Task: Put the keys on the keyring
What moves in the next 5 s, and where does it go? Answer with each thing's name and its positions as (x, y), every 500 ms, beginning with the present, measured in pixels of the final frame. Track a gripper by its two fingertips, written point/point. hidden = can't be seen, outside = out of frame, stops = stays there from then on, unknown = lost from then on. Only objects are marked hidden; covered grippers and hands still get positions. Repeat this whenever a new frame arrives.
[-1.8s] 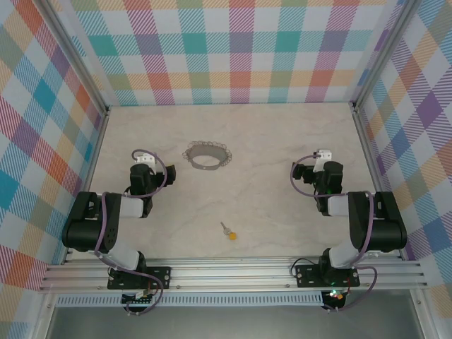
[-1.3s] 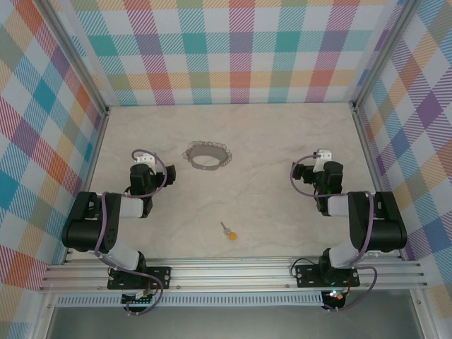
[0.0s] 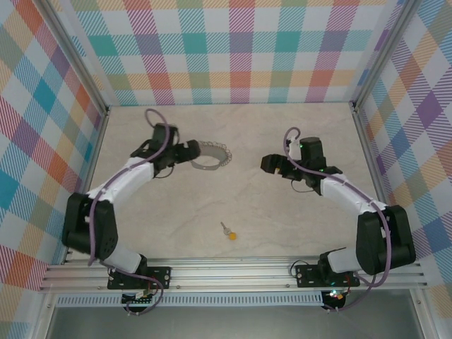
metal keyring holder with small rings: (208, 155) (208, 155) (208, 155) hidden hidden (217, 175) stops
robot's left gripper: (173, 155)/(195, 149) (202, 163)/(223, 158) (209, 161)/(230, 157) (220, 174)/(241, 171) (221, 171)/(244, 168) (195, 165)/(217, 157) (187, 169)/(207, 160) (187, 171)/(207, 163) stops
robot's right gripper: (262, 163)/(276, 167) (266, 178)/(281, 185) (269, 180)/(285, 186) (270, 181)/(286, 187) (267, 187)/(282, 192) (245, 181)/(257, 184) (230, 176)/(242, 179) (223, 167)/(234, 169) (231, 181)/(240, 181) (232, 186)/(241, 185) (229, 177)/(238, 176)

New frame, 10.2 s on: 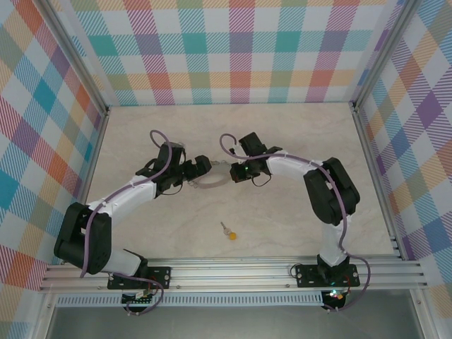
metal keyring holder with small rings: (211, 174) (227, 168) (233, 166) (233, 167) (232, 168) (232, 169) (232, 168) (235, 169) (239, 171) (242, 169) (246, 166)
robot's left gripper: (187, 174)/(207, 165) (188, 172)/(208, 164) (202, 148)/(215, 145) (226, 139)/(231, 140) (231, 144)/(236, 144) (235, 146)/(239, 146) (237, 144)/(239, 145) (237, 144)/(240, 145) (240, 145)/(240, 145) (241, 143)/(241, 143) (244, 146)/(244, 146)
robot's right gripper: (233, 176)/(233, 176) (237, 156)/(238, 156) (244, 145)/(244, 145) (239, 150)/(240, 149) (240, 149)/(240, 148) (239, 147)/(240, 147) (240, 146)/(241, 146) (241, 146)/(241, 146) (242, 144)/(242, 144) (240, 142)/(243, 142) (258, 132)/(264, 131)

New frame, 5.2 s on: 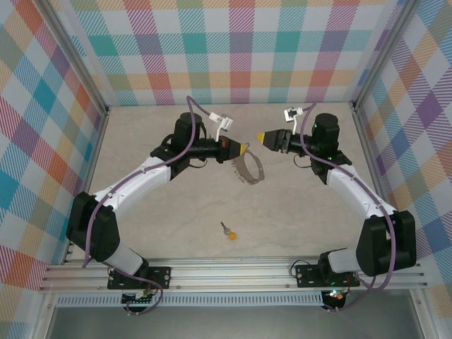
metal keyring holder with small rings: (248, 165) (249, 166) (251, 166) (253, 165) (254, 166) (255, 169) (257, 171) (254, 170) (252, 169) (255, 171) (258, 172)
robot's right gripper: (258, 136)/(262, 135) (254, 143)/(256, 142) (252, 147)/(252, 146) (250, 147)/(250, 147) (250, 147)/(252, 146) (258, 146)/(260, 145) (260, 147)/(261, 146) (260, 148)/(260, 147) (257, 150)/(258, 149) (257, 152)/(257, 151) (253, 150)/(254, 149)

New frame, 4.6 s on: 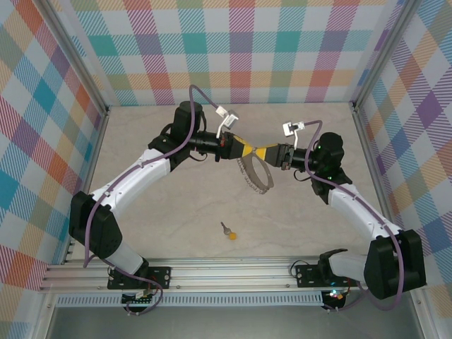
metal keyring holder with small rings: (256, 171) (258, 172) (257, 169) (256, 166) (256, 165) (258, 163) (262, 162) (262, 159) (259, 157) (257, 160) (258, 163)
robot's left gripper: (252, 150)/(252, 150) (252, 150)/(252, 150) (252, 151)/(252, 151) (246, 140)/(253, 146) (224, 141)/(242, 144) (217, 146)/(233, 142) (219, 139)/(233, 137) (244, 135)/(247, 137) (250, 138)/(252, 140) (256, 141)/(257, 143) (258, 143)/(259, 144)
robot's right gripper: (257, 152)/(257, 151) (253, 150)/(253, 150) (254, 153)/(254, 152) (259, 151)/(259, 151) (259, 149)/(259, 149) (263, 149)/(263, 149) (266, 142)/(266, 141) (264, 141)/(264, 141) (261, 142)/(261, 142) stops

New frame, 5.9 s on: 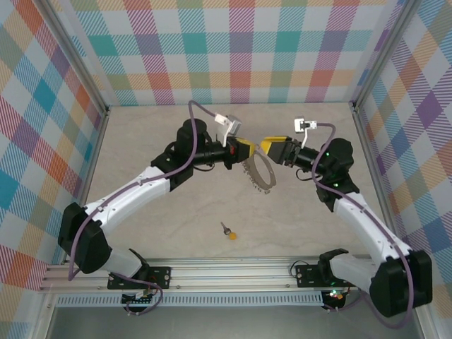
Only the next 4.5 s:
metal keyring holder with small rings: (258, 169) (241, 167) (228, 164) (219, 159) (213, 155) (213, 157) (213, 156) (213, 156) (213, 157) (218, 161)
key with yellow tag: (229, 232) (229, 232) (229, 232) (229, 232) (228, 232) (226, 232) (225, 233) hidden hidden (255, 210)
robot's left gripper: (255, 147)/(255, 147) (238, 147)/(238, 147) (219, 143)/(219, 143) (211, 140)/(211, 140) stops
robot's right gripper: (262, 143)/(265, 140) (271, 169)/(276, 168) (254, 216)/(262, 217) (233, 234)/(242, 234) (226, 234)/(236, 234) (224, 233)/(231, 233) (222, 234)/(228, 234) (230, 223)/(235, 223) (250, 205)/(262, 206) (254, 213)/(263, 212)

